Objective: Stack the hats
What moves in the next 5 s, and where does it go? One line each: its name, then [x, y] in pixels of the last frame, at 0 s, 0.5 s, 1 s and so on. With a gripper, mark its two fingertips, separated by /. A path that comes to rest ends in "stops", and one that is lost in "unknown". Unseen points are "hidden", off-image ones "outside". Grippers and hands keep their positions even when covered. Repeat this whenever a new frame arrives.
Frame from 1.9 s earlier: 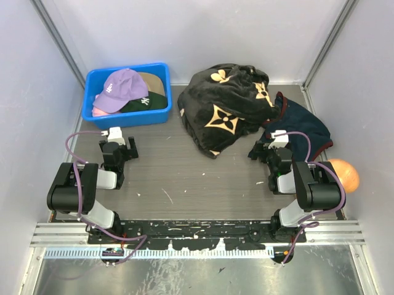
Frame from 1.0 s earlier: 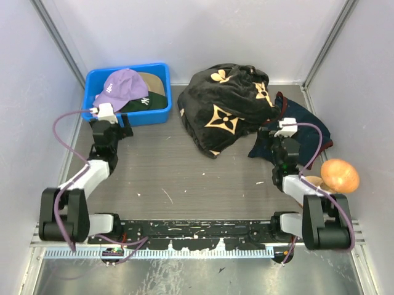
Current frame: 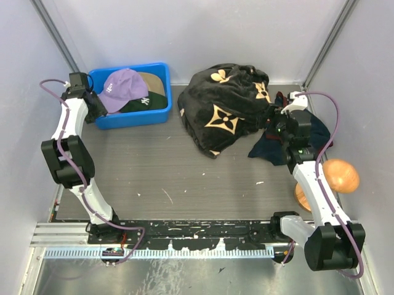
black patterned blanket: [226, 107] [226, 107] [226, 107] [226, 107] [226, 107] [226, 107] [226, 107] [227, 107] [229, 107] [233, 106] [245, 106]
navy cloth with red trim: [292, 132] [292, 132] [292, 132] [292, 132] [292, 132] [292, 130] [294, 124] [297, 113] [296, 112] [296, 112] [299, 111]
robot's left gripper: [95, 120]/[104, 115] [91, 114]/[96, 109] [93, 122]/[102, 114] [112, 126]/[125, 119] [165, 142]/[179, 142] [177, 138]/[192, 138] [164, 136]/[179, 134] [167, 131]/[182, 129] [174, 119]/[187, 117] [192, 108]/[196, 107] [216, 106]/[220, 105]
robot's right gripper: [258, 115]/[275, 117] [259, 115]/[277, 117] [260, 116]/[279, 119] [262, 115]/[284, 120] [263, 129]/[282, 137] [276, 146]/[276, 146] [281, 125]/[281, 125] [281, 81]/[281, 81] [285, 72]/[289, 75] [286, 84]/[291, 87] [286, 90]/[291, 93]

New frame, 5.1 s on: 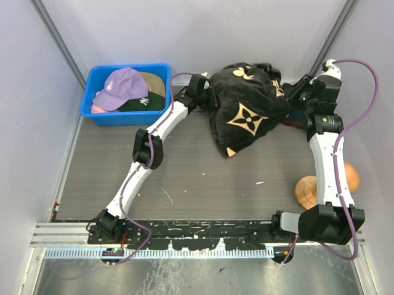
wooden hat stand: [327, 185] [327, 185] [327, 185] [327, 185] [327, 185] [327, 185] [327, 185] [326, 183] [322, 179] [310, 164] [290, 163]
robot's left gripper: [218, 107]/[222, 106] [204, 104]/[216, 103] [197, 144]/[210, 147] [221, 155]/[234, 163] [216, 157]/[229, 165] [211, 162]/[224, 170] [208, 162]/[221, 172] [200, 160]/[214, 169] [197, 161]/[211, 169] [198, 160]/[212, 169] [197, 154]/[211, 161]
robot's right gripper: [285, 91]/[290, 93] [284, 90]/[290, 94] [283, 85]/[291, 89] [302, 102]/[313, 109] [330, 135]/[347, 150] [342, 156]/[358, 176] [351, 163]/[363, 185] [355, 168]/[362, 191] [350, 161]/[355, 185] [334, 146]/[337, 168] [311, 139]/[317, 160]

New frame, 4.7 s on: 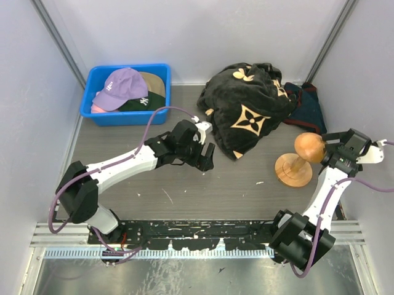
wooden hat stand: [302, 159] [279, 166] [265, 170] [265, 170] [261, 170] [251, 172] [243, 173] [238, 173] [226, 170] [214, 169] [209, 167]
robot's left gripper: [198, 158]/[213, 166] [194, 150]/[209, 156] [187, 148]/[203, 152] [188, 169]/[191, 169] [192, 166]/[196, 166] [171, 153]/[176, 152] [172, 170]/[178, 169] [183, 178]/[189, 177] [192, 177]/[198, 176] [189, 178]/[194, 177] [182, 186]/[183, 186]
robot's right gripper: [325, 141]/[329, 163] [294, 149]/[301, 169] [282, 157]/[291, 176] [284, 181]/[285, 183] [278, 182]/[278, 182] [258, 168]/[258, 168] [241, 160]/[241, 160] [257, 180]/[257, 180] [249, 186]/[249, 186] [228, 173]/[228, 173] [230, 183]/[230, 183]

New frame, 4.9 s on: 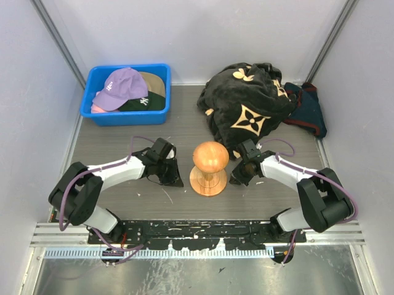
purple cap: [121, 89] [121, 89] [121, 89] [121, 89] [121, 89] [121, 89] [121, 89] [119, 89] [118, 89] [120, 87] [120, 79]
dark green cap: [141, 100] [141, 100] [141, 100] [141, 100] [141, 100] [141, 100] [141, 100] [141, 100] [141, 100] [142, 98] [141, 87]
wooden hat stand: [210, 168] [206, 160] [203, 154] stops
robot's left gripper: [182, 185]/[183, 185] [192, 187]/[192, 187] [192, 182]/[192, 182] [156, 149]/[166, 144] [124, 109]/[135, 99] [124, 103]/[133, 94] [141, 101]/[149, 94] [138, 104]/[148, 98] [134, 107]/[147, 101] [140, 102]/[140, 102] [140, 85]/[140, 85]
robot's right gripper: [231, 182]/[231, 182] [219, 190]/[219, 190] [213, 183]/[213, 183] [239, 174]/[244, 178] [240, 144]/[252, 149] [243, 143]/[256, 149] [243, 145]/[256, 151] [246, 142]/[258, 148] stops

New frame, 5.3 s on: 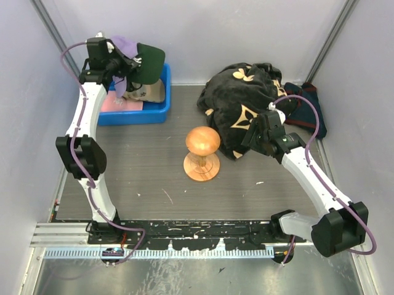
purple cap: [121, 65] [123, 77] [111, 83] stops
dark green cap: [141, 65] [143, 77] [135, 91] [142, 95] [142, 95] [142, 95] [143, 92] [136, 64] [158, 55] [172, 61] [172, 70]
robot's left gripper: [136, 65]/[136, 65] [141, 74]/[141, 74] [129, 82]/[129, 75] [129, 91]/[132, 82] [117, 97]/[125, 88] [122, 96]/[131, 87] [134, 87]/[134, 87] [127, 54]/[127, 54] [142, 37]/[142, 37] [157, 39]/[157, 39] [161, 48]/[161, 48]
robot's right gripper: [244, 142]/[257, 148] [243, 145]/[255, 150] [241, 146]/[254, 151] [240, 147]/[253, 152] [240, 147]/[253, 152] [240, 147]/[253, 152] [242, 148]/[255, 152] [246, 124]/[260, 128] [220, 98]/[225, 102] [216, 90]/[212, 97] [203, 90]/[198, 98]

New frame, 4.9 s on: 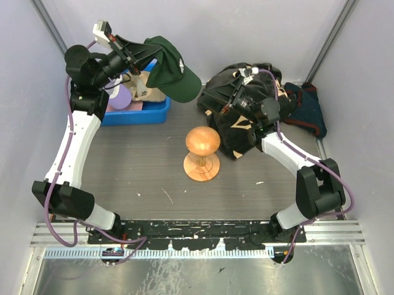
dark green cap: [172, 69] [172, 72] [173, 76] [172, 94] [187, 119] [203, 142] [207, 150] stops
robot's left gripper: [161, 47]/[161, 47] [160, 50]/[160, 50] [162, 60]/[162, 60] [144, 86]/[147, 76] [126, 116]/[137, 104] [131, 120]/[142, 108] [134, 120]/[144, 108] [139, 122]/[149, 110] [142, 126]/[153, 115] [134, 116]/[146, 104] [124, 105]/[136, 93]
robot's right gripper: [204, 90]/[199, 98] [199, 91]/[195, 99] [190, 87]/[189, 88] [187, 99]/[187, 99] [206, 117]/[206, 117] [221, 141]/[221, 141] [227, 152]/[228, 153] [227, 155]/[230, 160] [232, 151]/[237, 159] [241, 151]/[250, 159] [246, 152]/[257, 159]

